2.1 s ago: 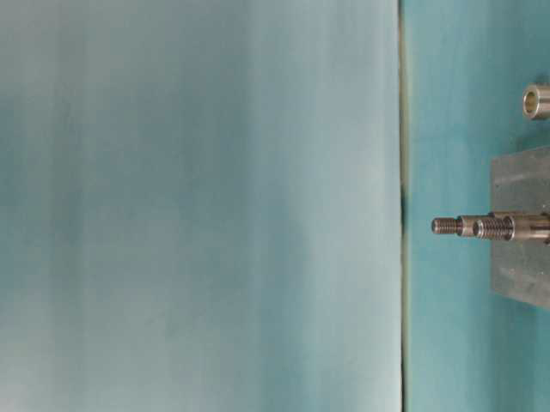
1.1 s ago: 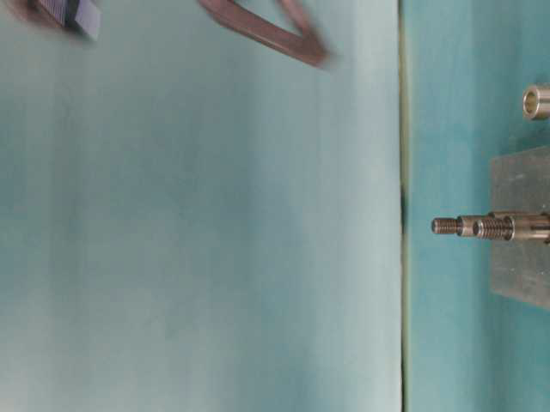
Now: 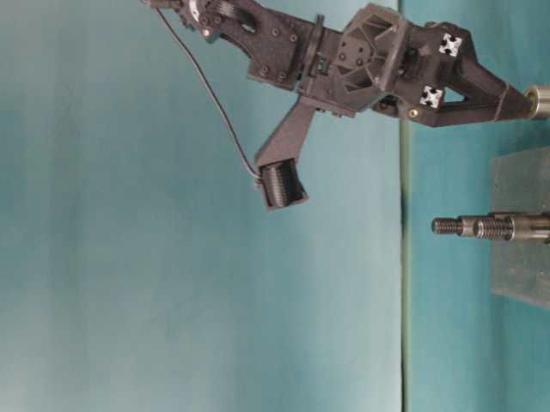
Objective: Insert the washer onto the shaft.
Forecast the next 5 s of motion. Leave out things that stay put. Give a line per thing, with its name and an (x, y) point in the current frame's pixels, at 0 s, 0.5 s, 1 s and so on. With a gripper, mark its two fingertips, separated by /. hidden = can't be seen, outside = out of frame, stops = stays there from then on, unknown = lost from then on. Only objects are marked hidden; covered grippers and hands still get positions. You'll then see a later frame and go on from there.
small metal sleeve washer: (538, 102) (538, 102) (538, 102) (506, 135) (466, 174) (426, 214) (426, 224) (462, 225) (484, 226) stops
robot's right gripper: (523, 120)/(488, 115) (539, 114)/(502, 109) (548, 112)/(518, 109) (508, 124)/(492, 122) (398, 197)/(389, 191) (420, 235)/(409, 229) (433, 236)/(421, 230) (434, 237)/(419, 230) (415, 243)/(389, 228) (355, 162)/(334, 161) (436, 58)/(408, 66)

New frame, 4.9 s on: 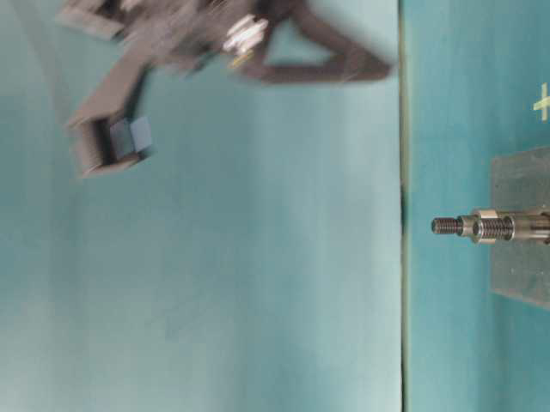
large metal sleeve washer: hidden hidden hidden hidden hidden hidden (413, 214) (436, 219) (460, 224) (484, 227) (511, 228)
robot's right gripper: (398, 74)/(374, 80) outside/(522, 63) outside outside outside (431, 167)/(419, 161) (426, 235)/(413, 227) (456, 246)/(440, 237) (473, 242)/(456, 233) (479, 240)/(461, 232) (486, 230)/(460, 219)

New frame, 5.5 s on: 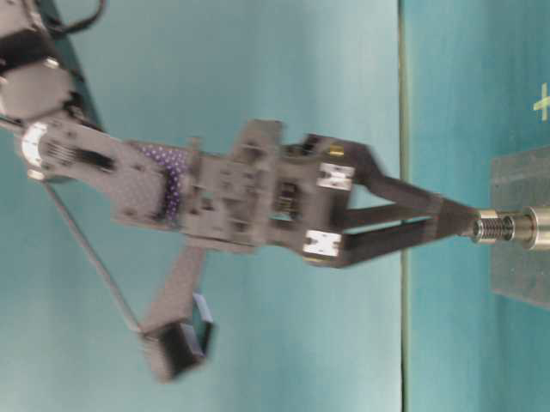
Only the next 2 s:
robot's right gripper: (467, 230)/(428, 212) (357, 216)/(343, 204) (332, 164)/(331, 164) (309, 95)/(309, 95) unknown

